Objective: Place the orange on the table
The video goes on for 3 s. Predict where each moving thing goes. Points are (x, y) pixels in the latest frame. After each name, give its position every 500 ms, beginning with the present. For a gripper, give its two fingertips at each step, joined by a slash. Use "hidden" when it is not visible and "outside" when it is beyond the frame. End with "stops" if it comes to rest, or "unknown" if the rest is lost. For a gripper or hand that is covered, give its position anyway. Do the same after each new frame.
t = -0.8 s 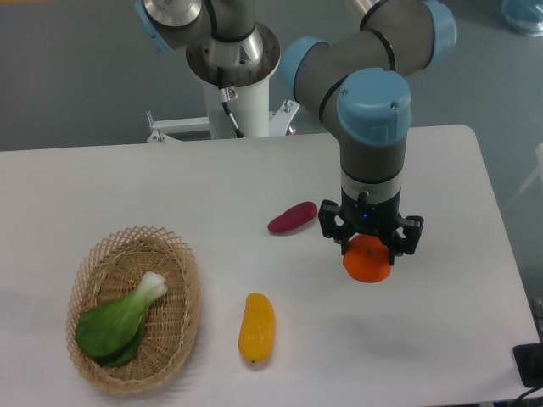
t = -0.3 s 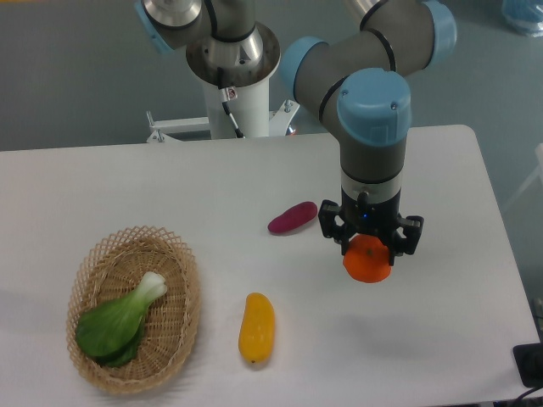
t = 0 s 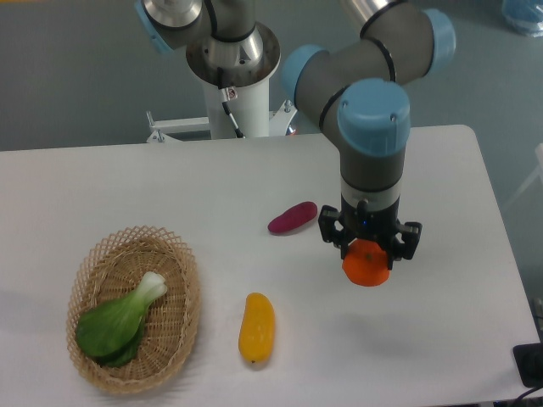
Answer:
orange: (367, 263) (369, 298) (339, 313) (316, 309) stops
gripper: (388, 263)/(346, 254) (390, 300)/(351, 291) (358, 315)/(322, 306) (334, 309)/(299, 299) (346, 309)/(300, 297) (390, 297)/(336, 286) (440, 232)/(381, 214)

